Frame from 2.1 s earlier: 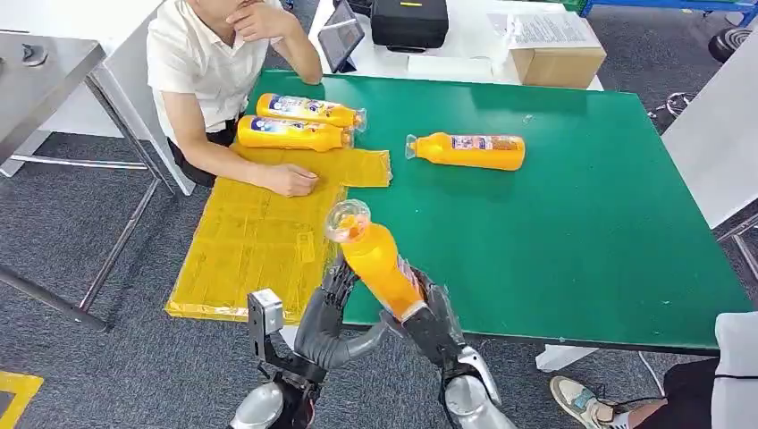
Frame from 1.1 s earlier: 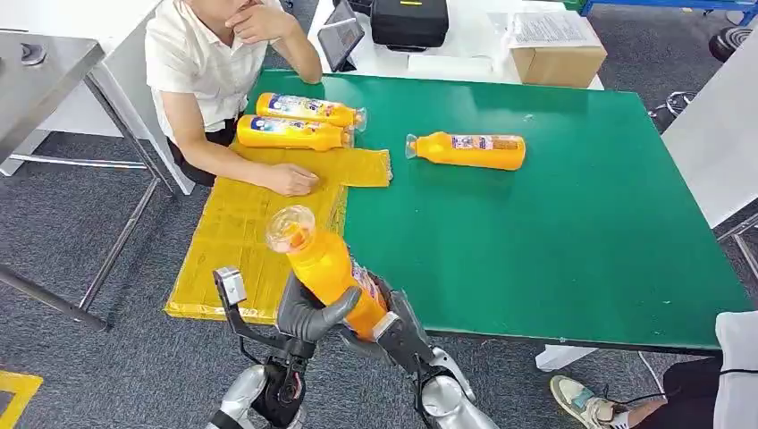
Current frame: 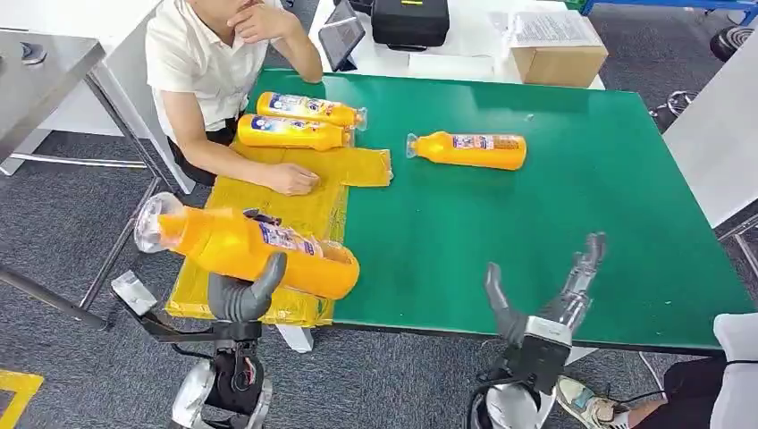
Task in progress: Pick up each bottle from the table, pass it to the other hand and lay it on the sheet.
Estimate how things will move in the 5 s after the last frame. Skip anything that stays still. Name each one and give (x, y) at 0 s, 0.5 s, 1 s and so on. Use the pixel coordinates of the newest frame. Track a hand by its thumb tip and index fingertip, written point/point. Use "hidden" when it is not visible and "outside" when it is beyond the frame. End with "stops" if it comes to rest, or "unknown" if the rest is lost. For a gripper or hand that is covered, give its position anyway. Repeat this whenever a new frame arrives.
orange detergent bottle: (255, 250) (291, 255) (328, 260) (315, 248) stops
orange detergent bottle: (468, 150) (468, 150) (468, 150) (468, 150) (468, 150) (468, 150) (468, 150) (468, 150) (477, 193) (490, 259) (490, 263)
left robot hand: (280, 256)/(261, 214) (295, 270)/(300, 222) (310, 284)/(339, 229) (322, 274)/(336, 223) (328, 268)/(339, 220) (330, 270)/(338, 221) (344, 287)/(363, 226) (380, 308)/(399, 232) (398, 314)/(394, 228) (391, 308)/(355, 223) (397, 314)/(361, 227)
right robot hand: (493, 265)/(598, 235) (504, 263)/(616, 235) (515, 261)/(634, 236) (483, 260)/(593, 209) (513, 279)/(576, 210) (514, 280)/(570, 211) (509, 275)/(573, 210) (524, 285)/(587, 218) (539, 290)/(595, 233) (521, 291)/(582, 250) (480, 298)/(546, 249)
human hand (person in white shirt) on the left: (314, 175)/(319, 181) (313, 175)/(318, 181) (313, 174)/(317, 180) (313, 174)/(317, 180) (314, 174)/(319, 180) (314, 174)/(319, 180) (315, 174)/(320, 180) (379, 151)/(378, 163) (432, 177)/(424, 195) (427, 238)/(418, 259) (366, 232)/(355, 263)
human hand (person in white shirt) on the right: (245, 4)/(227, 21) (245, 5)/(227, 24) (245, 7)/(227, 27) (245, 5)/(227, 23) (245, 5)/(227, 24) (246, 6)/(229, 24) (248, 6)/(231, 25) (260, 7)/(243, 26) (277, 11)/(262, 29) (290, 10)/(276, 28) (279, 2)/(264, 15)
second person's hand: outside outside (708, 104)/(685, 126) (687, 109)/(667, 132) (689, 117)/(672, 140) outside outside outside outside outside outside

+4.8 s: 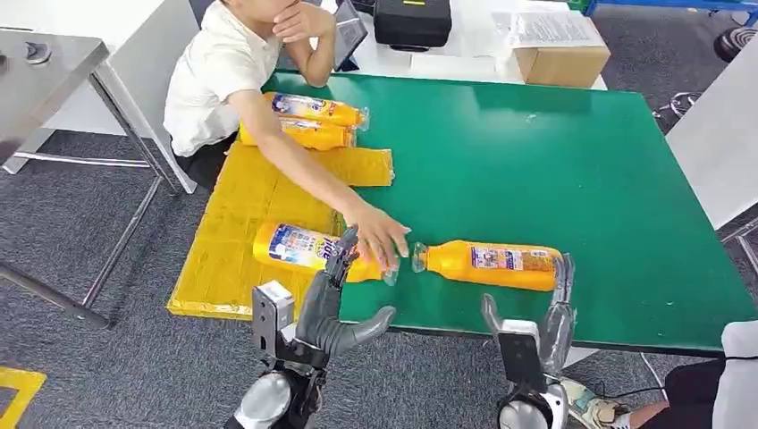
orange detergent bottle: (322, 254) (309, 215) (298, 163) stops
orange detergent bottle: (490, 263) (490, 263) (490, 263) (490, 262) (490, 262) (490, 262) (489, 260) (487, 258) (484, 256) (482, 254) (507, 242)
left robot hand: (393, 311)/(355, 228) (413, 319)/(382, 227) (437, 329)/(413, 233) (442, 336)/(423, 245) (441, 335)/(423, 244) (441, 336)/(423, 246) (445, 339)/(426, 250) (448, 340)/(429, 252) (450, 340)/(432, 253) (435, 319)/(406, 232) (392, 325)/(354, 246)
right robot hand: (487, 296)/(564, 255) (477, 293)/(523, 237) (487, 281)/(509, 220) (510, 276)/(526, 215) (526, 287)/(549, 226) (531, 290)/(558, 232) (523, 287)/(551, 232) (516, 285)/(541, 228) (512, 282)/(529, 233) (513, 285)/(527, 242) (510, 290)/(542, 253)
human hand (person in white shirt) on the left: (409, 231)/(405, 256) (335, 198)/(325, 230) (304, 175)/(303, 200) (274, 235)/(274, 249) (274, 234)/(274, 249) (275, 233)/(273, 249) (274, 233)/(273, 249) (274, 233)/(272, 249) (276, 233)/(273, 250) (269, 229)/(265, 247) (245, 217)/(243, 233)
human hand (person in white shirt) on the right: (289, 5)/(274, 20) (265, 1)/(249, 9) (245, 0)/(229, 2) (236, 2)/(221, 1) (239, 7)/(228, 1) (254, 15)/(233, 1) (272, 20)/(250, 2) (289, 20)/(271, 0) (294, 30)/(282, 2) (281, 30)/(274, 7) (253, 18)/(248, 2)

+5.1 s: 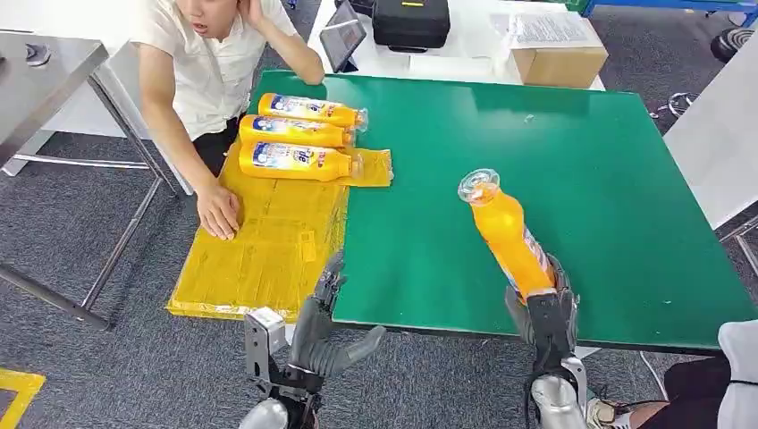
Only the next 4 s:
orange detergent bottle: (513, 239) (406, 245) (355, 269) (329, 264) (314, 256) (299, 254) (302, 255) stops
left robot hand: (383, 328)/(342, 251) (393, 338)/(365, 256) (392, 307)/(352, 231) (375, 283)/(340, 218) (355, 269)/(330, 232) (337, 266)/(314, 229) (325, 269)/(315, 226) (313, 272)/(316, 222) (303, 275)/(316, 219)
right robot hand: (509, 292)/(546, 255) (428, 293)/(450, 241) (392, 315)/(397, 249) (358, 324)/(376, 254) (342, 335)/(364, 259) (353, 347)/(384, 268) (429, 328)/(464, 262) (506, 308)/(544, 256) (567, 293)/(608, 251)
human hand (person in white shirt) on the right: (246, 15)/(243, 0) (238, 21)/(235, 0) (248, 13)/(245, 0) (271, 12)/(263, 5) (291, 21)/(276, 24) (289, 24)/(273, 28) (276, 19)/(262, 18) (263, 14)/(251, 8) (252, 9)/(243, 0)

